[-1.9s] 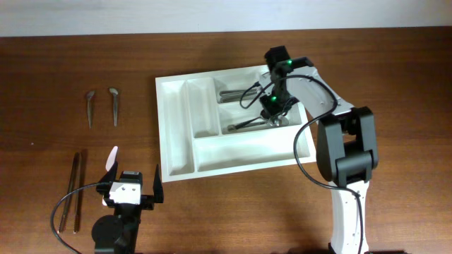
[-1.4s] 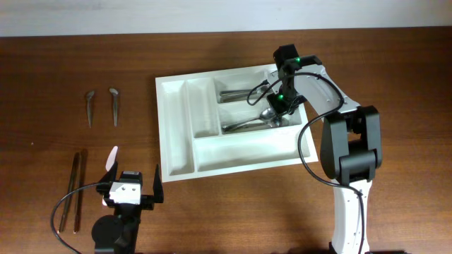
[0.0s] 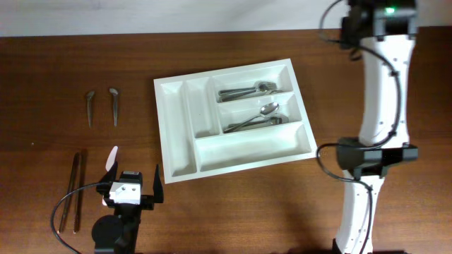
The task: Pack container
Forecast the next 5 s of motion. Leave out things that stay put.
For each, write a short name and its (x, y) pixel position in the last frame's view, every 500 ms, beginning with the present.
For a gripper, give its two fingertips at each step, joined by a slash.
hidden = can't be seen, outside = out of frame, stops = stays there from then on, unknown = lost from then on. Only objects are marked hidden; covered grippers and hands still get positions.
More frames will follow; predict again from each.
robot's left gripper: (117, 163)/(156, 166) (117, 163)/(156, 166) (117, 162)/(155, 165) (103, 156)/(145, 156) (40, 153)/(91, 146) (28, 176)/(74, 164) (46, 174)/(85, 164) (57, 180)/(93, 172) (55, 180)/(90, 173) (59, 182)/(93, 175) (60, 184)/(92, 178)
robot's right gripper: (365, 39)/(408, 41) (387, 51)/(426, 62) (364, 84)/(397, 94) (358, 97)/(391, 107) stops

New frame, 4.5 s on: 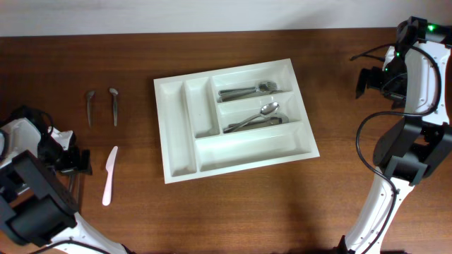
metal tongs: (74, 190) (74, 190) (74, 190) (72, 190) (74, 192) (73, 181) (86, 153) (124, 114) (177, 113) (221, 122) (253, 127)
robot's left gripper: (59, 182)/(93, 175) (60, 184)/(92, 178) (66, 183)/(82, 180) (66, 183)/(79, 181) (70, 184)/(82, 182) (76, 182)/(77, 182) (73, 134)/(75, 132) (119, 102)/(120, 99) (186, 103)/(187, 100) (207, 123)/(209, 120) (241, 130)/(242, 126)

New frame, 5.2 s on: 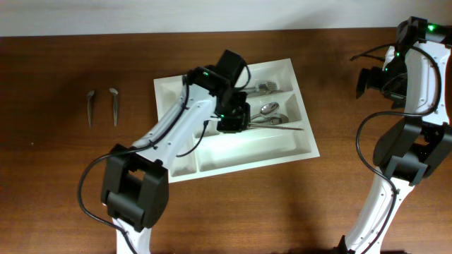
metal tongs: (265, 126) (263, 122) (262, 117) (262, 123) (263, 130) (265, 132) (265, 142) (267, 137) (267, 140) (261, 150) (260, 147)
robot's left gripper: (247, 127)/(248, 123) (248, 116)/(249, 113) (244, 120)/(245, 116) (239, 129)/(240, 126) (247, 125)/(248, 121) (251, 131)/(252, 128) (247, 139)/(249, 135) (255, 129)/(256, 124) (254, 135)/(255, 130) (254, 137)/(255, 129) (252, 135)/(255, 122)

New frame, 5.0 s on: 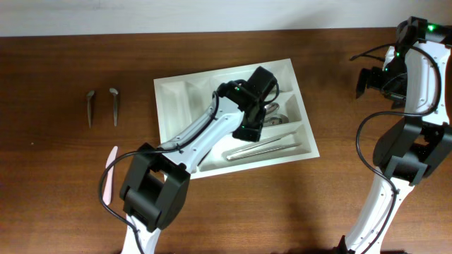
small metal teaspoon: (114, 105) (114, 105) hidden (114, 105) (114, 105) (114, 105) (115, 105) (115, 106) (116, 106) (118, 104) (132, 90)
robot's left gripper: (252, 135)/(255, 122) (196, 100)/(223, 79) (129, 96)/(163, 91) (99, 102)/(135, 94) (113, 108)/(144, 102) (97, 107)/(127, 101) (108, 114)/(135, 111) (113, 110)/(129, 108) (119, 108)/(120, 108) (122, 110)/(122, 110) (138, 89)/(138, 89)

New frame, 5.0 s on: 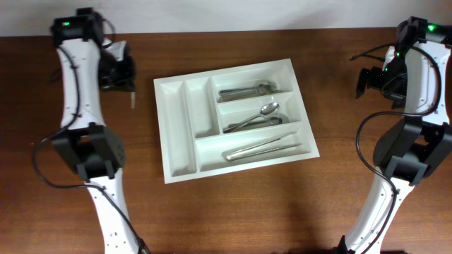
small metal teaspoon: (132, 90) (163, 101) (175, 115) (181, 122) stops
robot's left gripper: (138, 89)/(138, 89) (178, 95)/(178, 95) (177, 121)/(177, 121) (171, 119)/(179, 117) (118, 86)/(145, 77) (54, 95)/(88, 85) (64, 99)/(95, 92) (73, 109)/(102, 102) (77, 115)/(105, 108) stops

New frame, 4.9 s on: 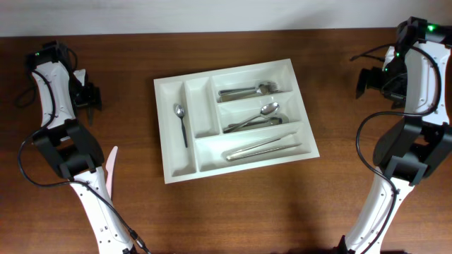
small metal teaspoon: (90, 107) (89, 108) (94, 100) (122, 77) (157, 107) (171, 120) (175, 132) stops
robot's left gripper: (80, 114)/(102, 109) (91, 111)/(91, 111) (96, 99)/(96, 99) (128, 62)/(128, 62) (161, 107)/(161, 107) (174, 125)/(174, 125) (174, 126)/(175, 126) (155, 107)/(173, 103) (121, 116)/(145, 112) (105, 178)/(134, 168) (90, 186)/(126, 172)

